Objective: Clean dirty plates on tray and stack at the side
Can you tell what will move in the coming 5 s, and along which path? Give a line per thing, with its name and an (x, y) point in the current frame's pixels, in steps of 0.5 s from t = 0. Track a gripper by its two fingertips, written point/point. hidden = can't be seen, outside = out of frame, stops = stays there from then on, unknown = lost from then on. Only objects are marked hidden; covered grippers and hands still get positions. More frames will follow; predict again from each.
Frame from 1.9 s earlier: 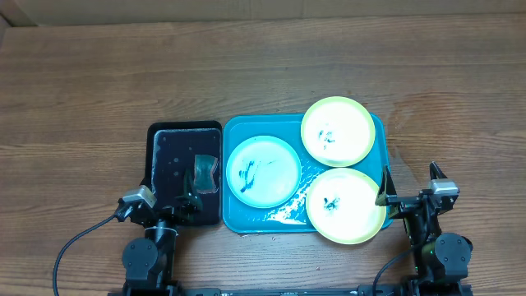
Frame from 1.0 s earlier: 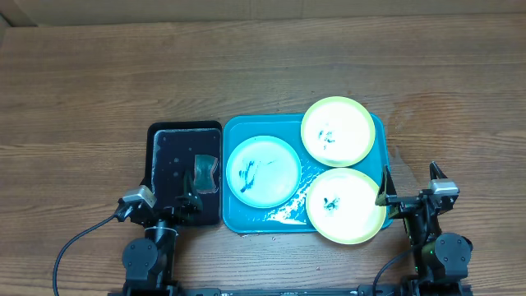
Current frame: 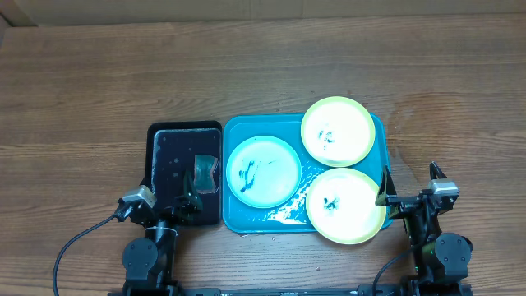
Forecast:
robot's left gripper: (148, 179)/(184, 170) (148, 179)/(184, 170) (148, 179)/(184, 170) (148, 179)/(184, 170) (148, 179)/(184, 170) (148, 179)/(184, 170) (148, 179)/(184, 170) (148, 179)/(184, 170) (148, 179)/(184, 170) (146, 176)/(182, 167) (148, 167)/(191, 163)
robot's right gripper: (384, 167)/(430, 164) (384, 167)/(430, 164) (384, 167)/(430, 164) (384, 167)/(430, 164) (380, 169)/(425, 165) (370, 167)/(411, 164) (353, 138)/(389, 142) (361, 157)/(401, 167) (368, 157)/(408, 167) (358, 153)/(396, 164) (325, 160)/(362, 161)

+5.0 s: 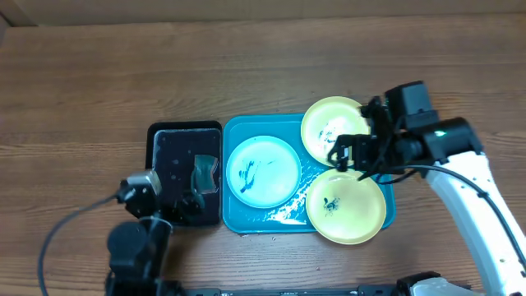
robot's left gripper: (148, 167)/(191, 163) (141, 137)/(187, 130) (148, 145)/(192, 138) (148, 147)/(192, 140) (155, 149)/(186, 144) (173, 155)/(178, 154) (197, 163)/(207, 162) (202, 173)/(214, 170) (201, 174)/(214, 171) (196, 177)/(207, 175) (198, 175)/(199, 175)
robot's right gripper: (325, 160)/(362, 161) (285, 165)/(319, 163) (280, 167)/(311, 166) (280, 161)/(304, 163) (291, 170)/(303, 172) (296, 171)/(300, 172) stops

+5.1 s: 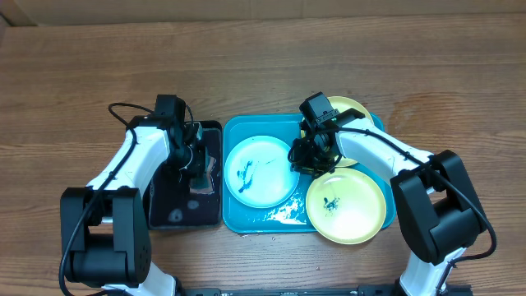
light blue plate: (261, 172) (261, 169) (261, 167) (259, 171) (260, 172) (260, 172) (258, 172) (256, 179) (260, 186) (264, 186) (270, 183)
green and pink sponge: (202, 174) (205, 158) (219, 143) (237, 166) (259, 175) (270, 175) (257, 162) (235, 173) (241, 186) (261, 197) (279, 197)
robot's left gripper: (199, 173)/(199, 173) (199, 153)/(200, 153) (220, 143)/(220, 143) (239, 164)/(239, 164) (255, 169)/(255, 169) (273, 169)/(273, 169) (253, 152)/(253, 152) (226, 170)/(226, 170) (241, 181)/(241, 181) (266, 192)/(266, 192) (282, 193)/(282, 193)
robot's right gripper: (295, 171)/(302, 173) (299, 173)/(299, 173) (299, 172)/(299, 172) (296, 177)/(296, 177) (297, 177)/(297, 177) (297, 178)/(297, 178) (297, 178)/(298, 178) (293, 181)/(293, 181) (299, 179)/(300, 179) (301, 177)/(301, 177) (305, 172)/(306, 172)

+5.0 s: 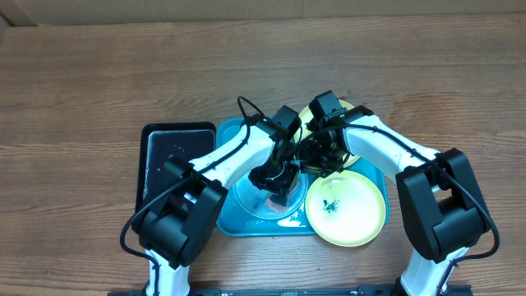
light blue plate: (270, 183) (261, 169) (262, 164) (262, 160) (266, 155) (265, 162) (266, 165) (263, 155) (253, 164) (269, 148) (292, 125)
green and pink sponge: (279, 197) (261, 187) (260, 174) (258, 160) (253, 150) (241, 144) (199, 149) (178, 163) (181, 162) (174, 161) (164, 160)
robot's left gripper: (282, 193)/(282, 193) (259, 181)/(259, 181) (229, 168)/(229, 168) (235, 157)/(235, 157) (256, 147)/(256, 147) (232, 136)/(232, 136) (184, 137)/(184, 137) (176, 153)/(176, 153) (177, 152)/(177, 152) (172, 151)/(172, 151) (159, 151)/(159, 151)
robot's right gripper: (305, 172)/(306, 172) (299, 172)/(300, 172) (299, 172)/(299, 172) (301, 171)/(301, 171) (304, 171)/(304, 171) (303, 170)/(304, 170) (306, 171)/(306, 171) (305, 154)/(305, 154) (296, 170)/(297, 170) (292, 141)/(292, 142) (330, 125)/(330, 125)

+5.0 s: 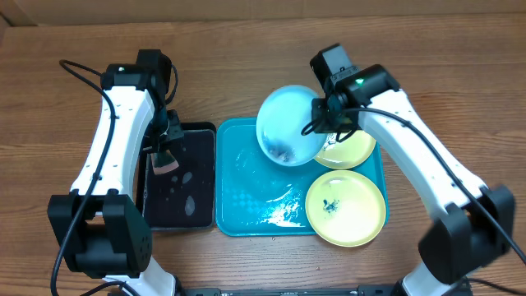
light blue plate: (292, 125) (291, 128) (284, 138) (289, 155) (288, 150) (271, 154) (299, 140) (361, 124) (423, 108) stops
green and pink sponge: (164, 160) (166, 158) (168, 155) (170, 155) (172, 153) (172, 153) (172, 153) (173, 152) (173, 152) stops
robot's left gripper: (159, 151)/(159, 151) (162, 147)/(162, 147) (163, 145)/(163, 145) (165, 144)/(165, 144) (166, 143)/(166, 143) (166, 143)/(166, 143) stops
robot's right gripper: (330, 125)/(330, 125) (327, 122)/(327, 122) (317, 131)/(317, 131) (311, 137)/(311, 137) (308, 131)/(308, 131) (292, 140)/(292, 140) (321, 114)/(321, 114) (445, 101)/(445, 101) (452, 136)/(452, 136) (456, 103)/(467, 113) (412, 85)/(444, 97)

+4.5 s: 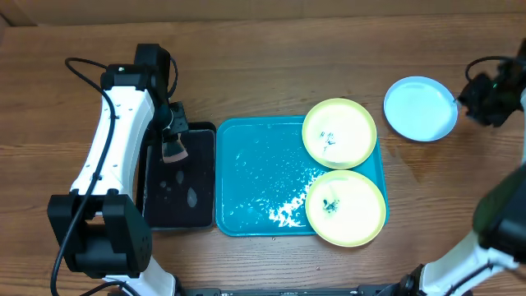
green and pink sponge: (174, 150) (176, 150) (178, 149) (179, 149) (179, 149) (180, 148) (195, 144) (236, 140) (247, 161) (267, 161) (272, 164)
yellow plate: (339, 134) (341, 133) (342, 132) (336, 134) (320, 141) (301, 147) (274, 151) (266, 157) (268, 156) stops
robot's left gripper: (169, 140)/(169, 140) (169, 140)/(169, 140) (174, 139)/(174, 139) (175, 139)/(175, 139) (175, 139)/(175, 139) (175, 139)/(175, 139) (188, 134)/(188, 134) (240, 134)/(240, 134) (244, 153)/(244, 153) (275, 152)/(275, 152) (273, 158)/(273, 158)
robot's right gripper: (456, 103)/(467, 113) (412, 85)/(444, 97) (365, 126)/(385, 132) (359, 135)/(377, 142) (363, 142)/(369, 144) (342, 149)/(342, 149) (303, 153)/(303, 153) (304, 152)/(304, 152) (305, 153)/(305, 153) stops

